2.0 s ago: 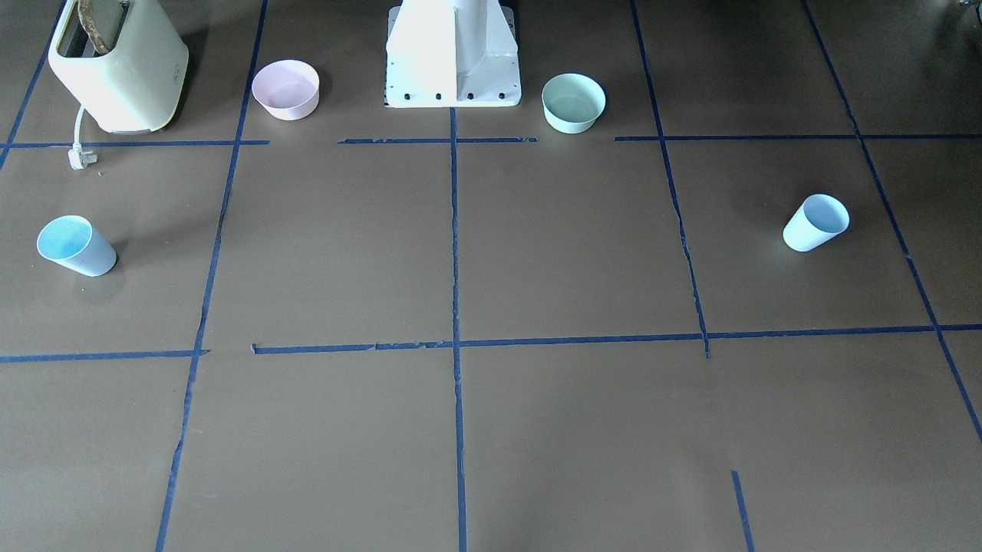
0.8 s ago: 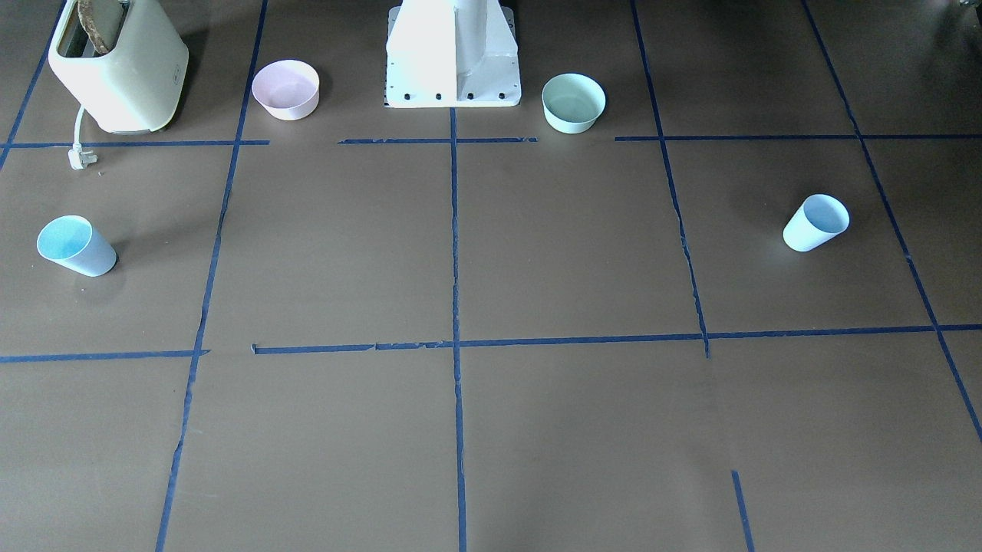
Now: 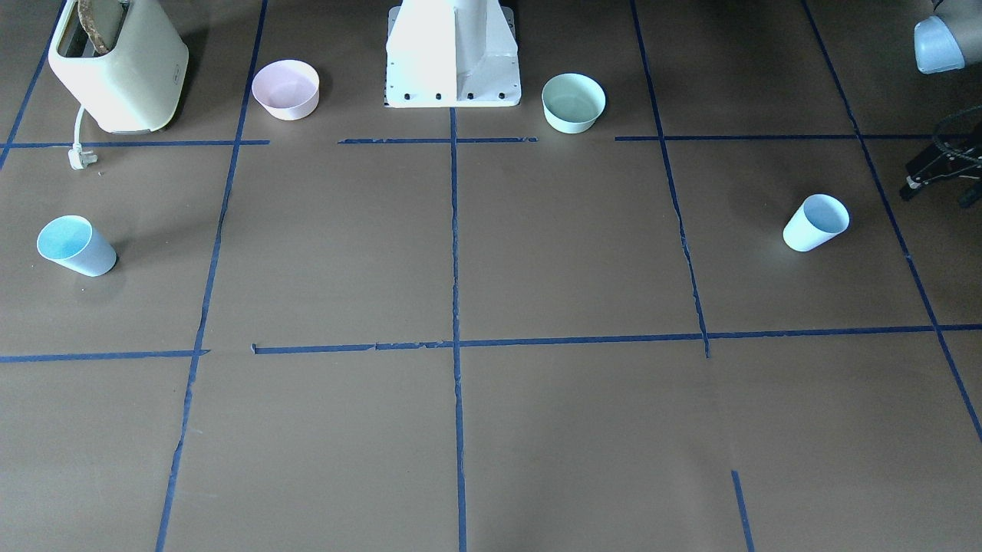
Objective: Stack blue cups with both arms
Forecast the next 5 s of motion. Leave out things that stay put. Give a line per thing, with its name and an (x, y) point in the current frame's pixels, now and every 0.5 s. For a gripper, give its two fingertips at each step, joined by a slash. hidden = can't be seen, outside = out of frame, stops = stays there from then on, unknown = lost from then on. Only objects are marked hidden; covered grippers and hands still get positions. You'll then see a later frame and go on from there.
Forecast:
pale blue cup: (816, 222) (816, 222) (814, 223) (805, 223) (797, 224) (704, 223) (591, 223) (479, 222) (452, 224) stops
robot's left gripper: (958, 205)/(905, 198) (901, 210)/(853, 209) (866, 216)/(820, 216) (842, 226)/(820, 226) (818, 228)/(816, 227) (747, 245)/(746, 245) (549, 230)/(547, 230) (469, 220)/(467, 220) (478, 225)/(463, 227) (510, 213)/(456, 217) (650, 205)/(591, 198)

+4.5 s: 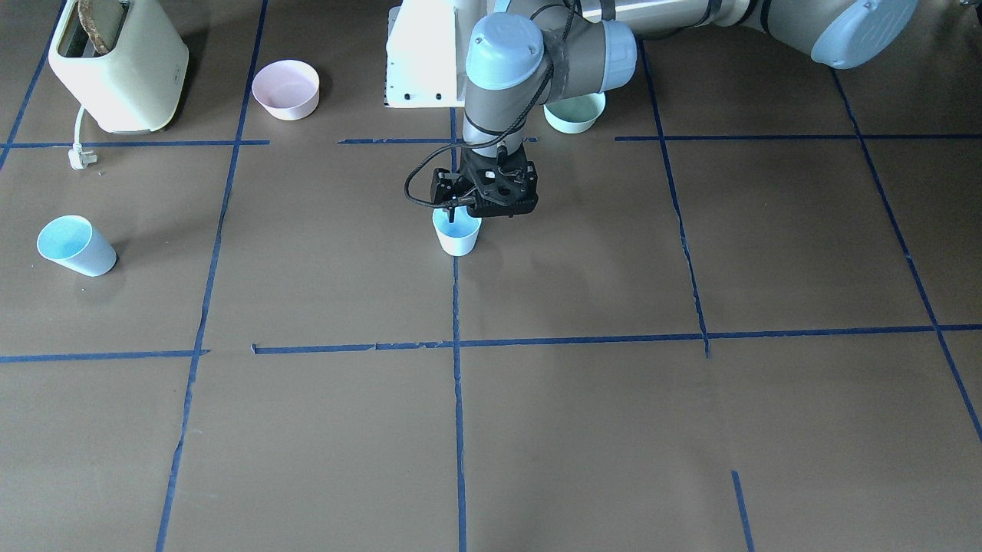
light blue cup: (77, 245) (77, 245) (77, 245) (77, 245) (77, 245) (77, 245) (77, 245) (77, 245) (77, 245) (128, 239) (187, 231)
robot's left gripper: (507, 214)/(453, 218) (640, 204)/(581, 199) (886, 206)/(821, 193) outside outside stops
robot's right gripper: outside outside outside outside outside (32, 221)/outside (55, 235)/outside (69, 249)/(16, 254) (70, 251)/(43, 254) (69, 245)/(68, 245) (149, 238)/(147, 238)

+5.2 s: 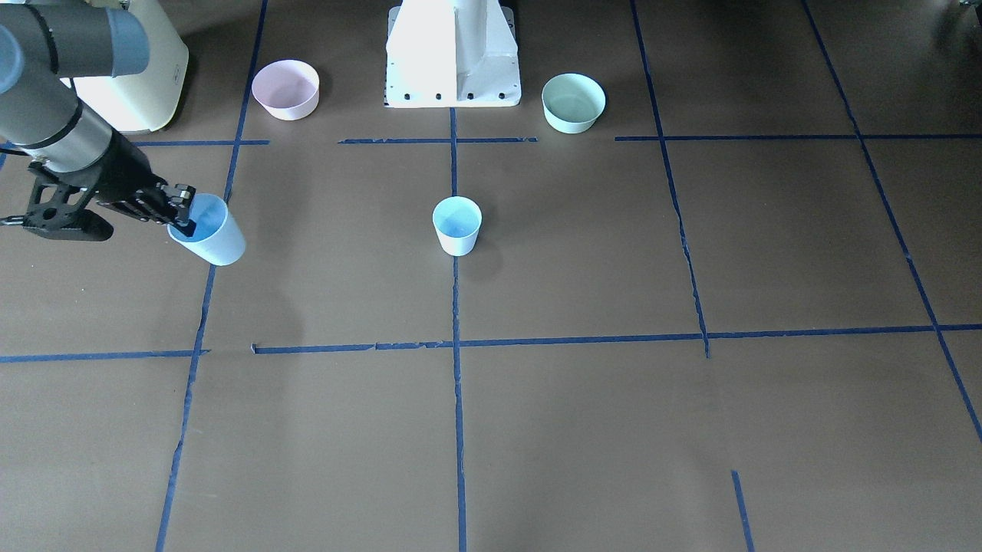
light blue cup: (207, 228) (306, 215) (405, 202) (456, 202) (457, 218) stops
robot's right gripper: (192, 231)/(190, 231) (356, 204)/(354, 204) (430, 193)/(429, 193) (436, 190)/(433, 189) (446, 199)/(402, 190) (333, 246)/(271, 242) (84, 251)/(14, 263) outside outside outside outside

